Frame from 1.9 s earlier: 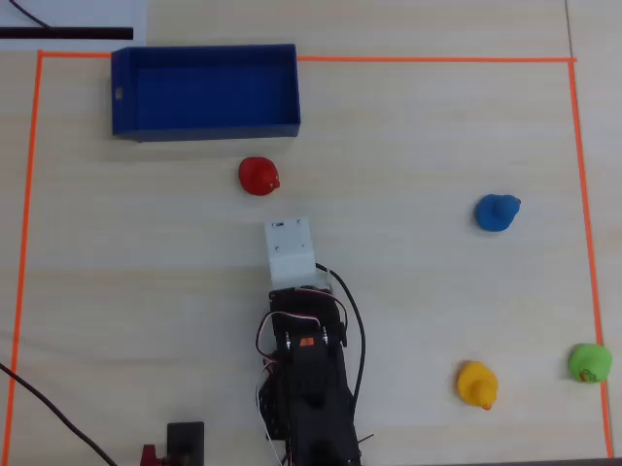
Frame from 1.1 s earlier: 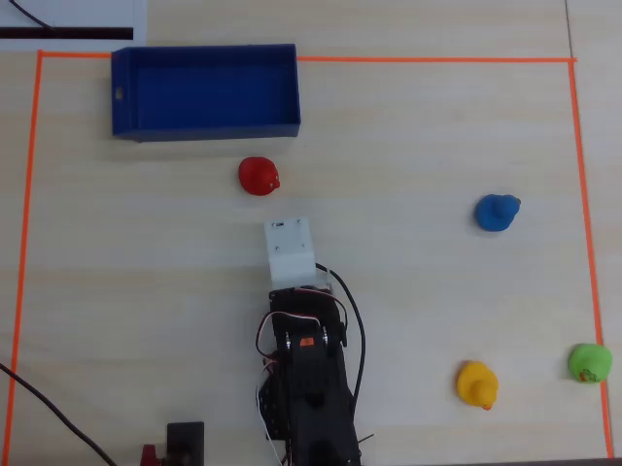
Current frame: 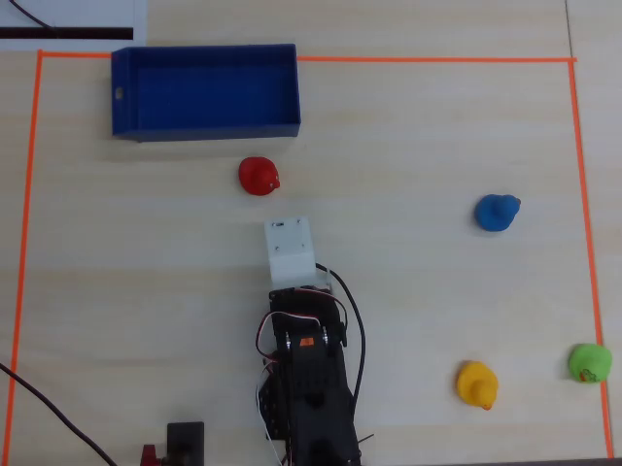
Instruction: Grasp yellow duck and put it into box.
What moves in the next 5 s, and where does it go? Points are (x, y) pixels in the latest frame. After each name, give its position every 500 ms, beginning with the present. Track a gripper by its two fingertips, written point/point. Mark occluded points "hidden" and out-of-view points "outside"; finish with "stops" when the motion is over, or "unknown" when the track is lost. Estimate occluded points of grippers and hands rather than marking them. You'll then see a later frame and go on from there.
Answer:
gripper: (299, 290)/(298, 290) (299, 290)/(299, 290) (302, 243)/(302, 243) (391, 165)/(391, 165) (547, 280)/(547, 280) (538, 395)/(539, 387) (529, 449)/(539, 417) (497, 448)/(503, 413) (500, 411)/(499, 366) (480, 428)/(480, 383) (471, 419)/(471, 377)

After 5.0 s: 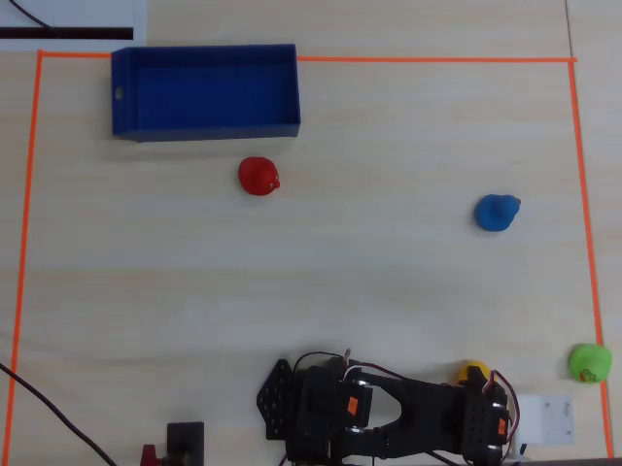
yellow rubber duck: (477, 384) (477, 384) (478, 375) (483, 337) (487, 299) (421, 224) (337, 141) (253, 57) hidden hidden hidden
gripper: (471, 419)/(471, 377) (493, 410)/(493, 365) (480, 412)/(480, 368) (483, 413)/(482, 405) (500, 337)/(499, 331) (313, 228)/(307, 225) (211, 167)/(204, 167) (235, 41)/(229, 40) (274, 87)/(269, 86) (274, 95)/(251, 89) (267, 12)/(267, 12)

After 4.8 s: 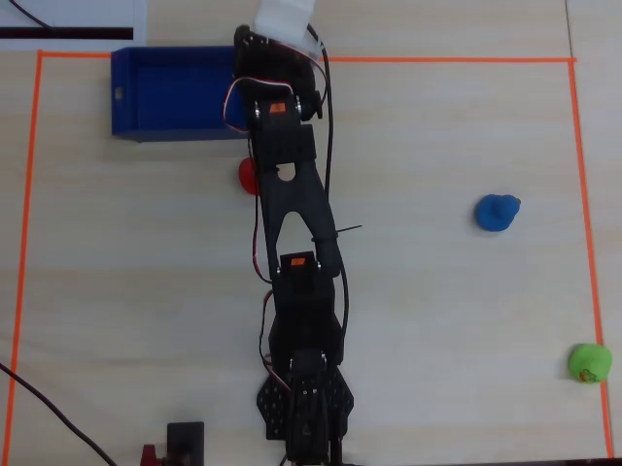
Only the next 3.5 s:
gripper: (267, 25)/(254, 20) (269, 114)/(268, 114) (288, 266)/(288, 266) (295, 282)/(295, 282) (297, 285)/(297, 285) stops

